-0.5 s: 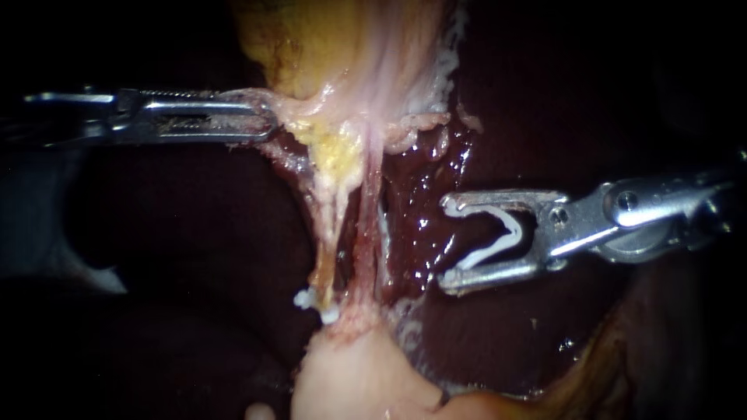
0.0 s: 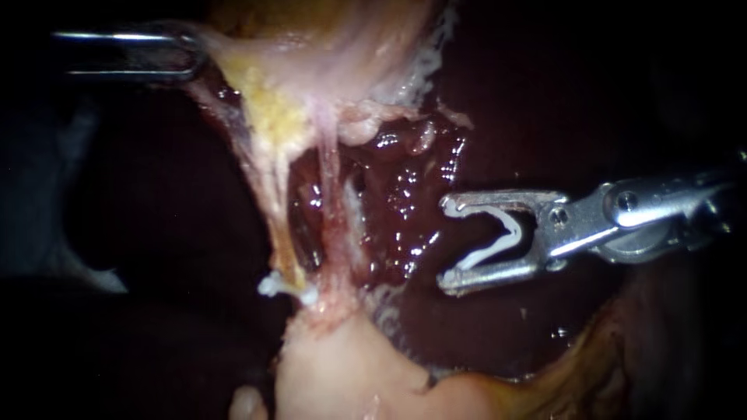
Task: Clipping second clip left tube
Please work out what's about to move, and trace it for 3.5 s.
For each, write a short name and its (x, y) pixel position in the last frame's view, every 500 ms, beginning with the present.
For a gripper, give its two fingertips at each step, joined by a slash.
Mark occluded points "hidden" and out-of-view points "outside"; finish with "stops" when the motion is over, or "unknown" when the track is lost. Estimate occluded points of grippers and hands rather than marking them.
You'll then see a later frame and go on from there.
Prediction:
white surgical clip: (488, 236) (423, 248) (358, 261) (324, 265) (288, 288) (273, 314) (265, 328) (254, 324)
gallbladder: (317, 49) (317, 52) (317, 55) (318, 57) (319, 59) stops
yellowish tube (cystic duct): (278, 228) (279, 229) (281, 231) (282, 232) (280, 237) (272, 246) (268, 254) (263, 255)
small locked white clip: (287, 288) (287, 290) (286, 291) (285, 292) (280, 298) (271, 312) (260, 321) (253, 320)
left gripper: (198, 44)/(201, 62) (199, 53)/(201, 70) (199, 62)/(201, 79) (202, 66)/(203, 83) (205, 69)/(206, 85) stops
right gripper: (444, 204)/(440, 283) (381, 219)/(375, 294) (319, 234)/(311, 305) (287, 239)/(280, 306) (251, 262)/(247, 331) (232, 289)/(230, 359) (223, 308)/(219, 368) (213, 318)/(211, 342)

